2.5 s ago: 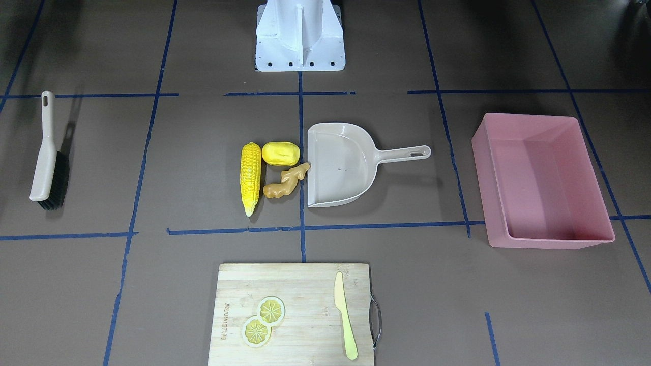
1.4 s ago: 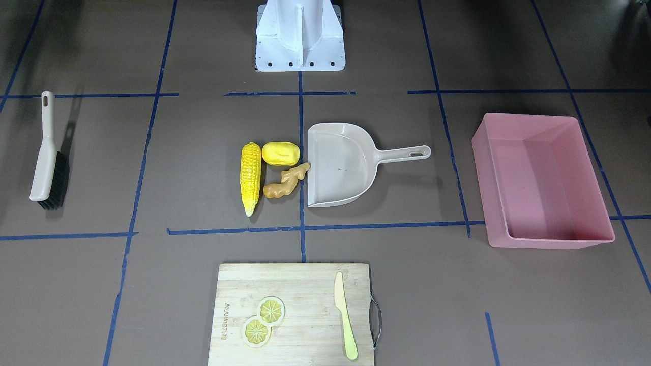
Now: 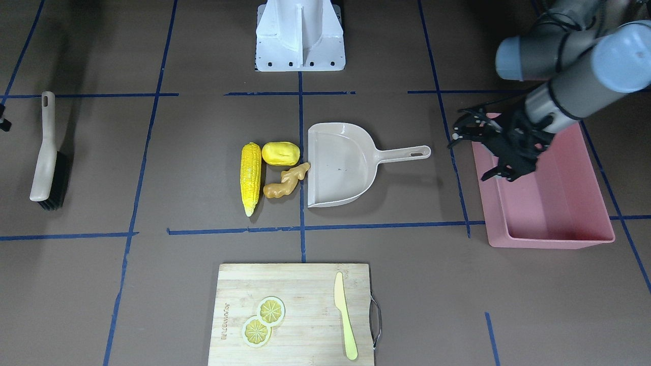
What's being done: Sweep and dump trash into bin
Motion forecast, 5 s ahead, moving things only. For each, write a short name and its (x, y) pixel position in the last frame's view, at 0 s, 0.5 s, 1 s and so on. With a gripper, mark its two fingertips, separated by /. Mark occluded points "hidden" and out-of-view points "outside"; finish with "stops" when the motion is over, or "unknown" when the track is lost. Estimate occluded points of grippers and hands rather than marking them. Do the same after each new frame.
white brush with black bristles: (48, 160) (48, 160) (50, 160) (55, 160) (59, 161) (88, 157) (122, 152) (151, 148) (169, 141) (188, 141) (208, 143)
robot's left gripper: (480, 178)/(449, 148) (445, 177)/(418, 146) (413, 171)/(389, 138) (397, 169)/(374, 136) (383, 167)/(364, 134) (397, 174)/(387, 141) (406, 177)/(398, 145) (391, 168)/(386, 137) (385, 167)/(381, 140) (385, 168)/(383, 157) (381, 170)/(379, 160)
robot's right gripper: (10, 132)/outside (53, 128)/(16, 130) (68, 123)/(32, 124) (74, 123)/(42, 124) (73, 124)/(63, 124) (104, 122)/(94, 124) (138, 115)/(128, 117) (162, 107)/(152, 109) (180, 99)/(171, 100) (200, 97)/(190, 98) (218, 100)/(209, 101)

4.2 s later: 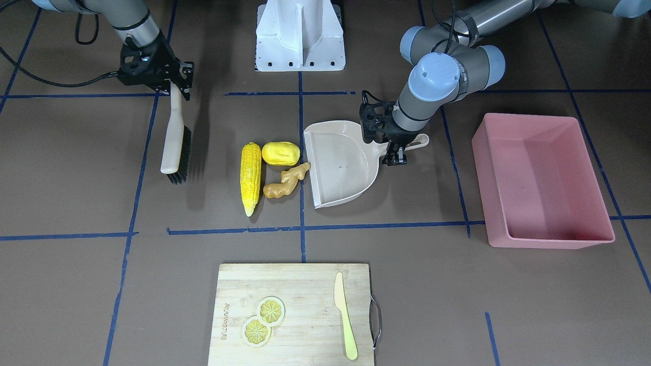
white brush with black bristles: (176, 139) (195, 141) (214, 143) (227, 146) (246, 146) (268, 145) (265, 142) (244, 140) (187, 143) (135, 152) (86, 163)
white dustpan: (349, 162) (347, 165) (345, 169) (339, 170) (325, 171) (305, 171) (302, 170) (298, 170) (293, 169) (353, 168) (450, 167)
yellow corn cob: (250, 178) (250, 178) (250, 178) (250, 178) (263, 178) (283, 179) (284, 178) (282, 177) (275, 177) (336, 174) (435, 169)
yellow lemon-like piece: (281, 154) (281, 154) (281, 154) (281, 154) (292, 155) (310, 158) (310, 161) (308, 161) (301, 158) (359, 152) (454, 144)
tan ginger root: (287, 182) (286, 181) (286, 181) (286, 181) (294, 185) (306, 191) (304, 191) (303, 190) (304, 188) (370, 186) (472, 185)
robot's left gripper: (385, 165)/(382, 146) (383, 169)/(381, 159) (381, 171)/(379, 161) (375, 171)/(373, 161) (360, 171)/(357, 161) (339, 170)/(336, 159) (336, 170)/(333, 160) (332, 171)/(329, 161) (331, 169)/(328, 159) (356, 165)/(351, 153) (468, 157)/(458, 145)
robot's right gripper: (188, 97)/(178, 98) (206, 98)/(196, 98) (226, 101)/(216, 102) (235, 103)/(226, 104) (258, 103)/(248, 103) (280, 103)/(271, 103) (284, 100)/(275, 100) (265, 89)/(256, 89) (213, 91)/(202, 90) (160, 98)/(148, 98) (114, 110)/(102, 109)

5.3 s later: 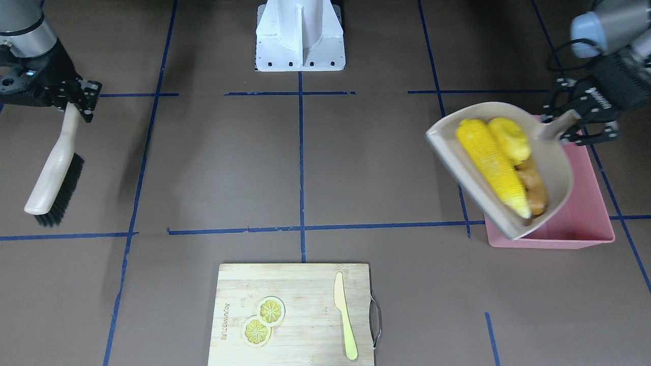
white brush with black bristles: (58, 170) (45, 179) (33, 187) (34, 195) (36, 197) (38, 200) (42, 201) (50, 201) (58, 201) (60, 179) (59, 163)
white dustpan: (507, 166) (559, 176) (609, 186) (626, 198) (604, 192) (579, 184) (530, 175) (448, 163) (365, 151) (356, 150) (355, 151)
yellow corn cob: (492, 166) (546, 176) (593, 186) (543, 199) hidden hidden hidden hidden (495, 173) stops
yellow lemon-like piece: (510, 139) (563, 151) (613, 163) (598, 176) hidden hidden hidden hidden (533, 222) stops
tan ginger root: (531, 184) (587, 192) (639, 199) (605, 203) (569, 207) (532, 210) (510, 212) stops
robot's left gripper: (544, 148)/(533, 136) (624, 146)/(612, 135) outside outside outside outside (548, 170)/(539, 158) (425, 154)/(423, 143) (394, 158)/(393, 148) (388, 158)/(387, 144) (398, 173)/(393, 144)
robot's right gripper: (91, 121)/(78, 120) (71, 132)/(58, 131) (69, 138)/(56, 137) (71, 144)/(58, 143) (73, 151)/(61, 150) (75, 151)/(63, 150) (80, 154)/(68, 154) (88, 154)/(76, 154) (91, 154)/(80, 154) (84, 135)/(73, 135) (79, 117)/(68, 117)

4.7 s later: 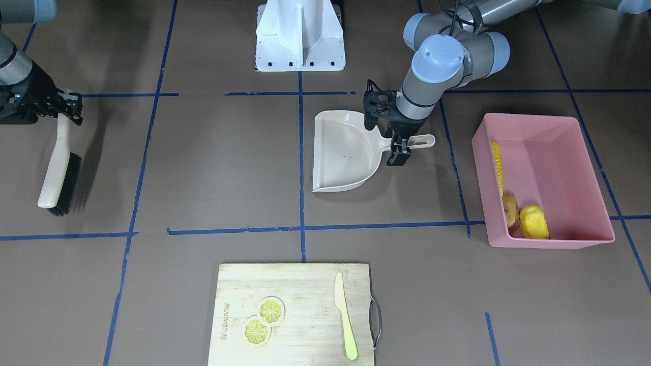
white brush with black bristles: (60, 168) (58, 158) (55, 149) (58, 142) (62, 138) stops
robot's left gripper: (389, 164)/(387, 141) (416, 183)/(407, 152) (467, 200)/(449, 169) (561, 208)/(528, 178) outside/(643, 169) outside outside outside outside stops
robot's right gripper: (81, 124)/(71, 125) (74, 111)/(64, 111) (69, 104)/(59, 104) (75, 103)/(58, 103) (53, 102)/(18, 100) outside outside outside outside outside outside

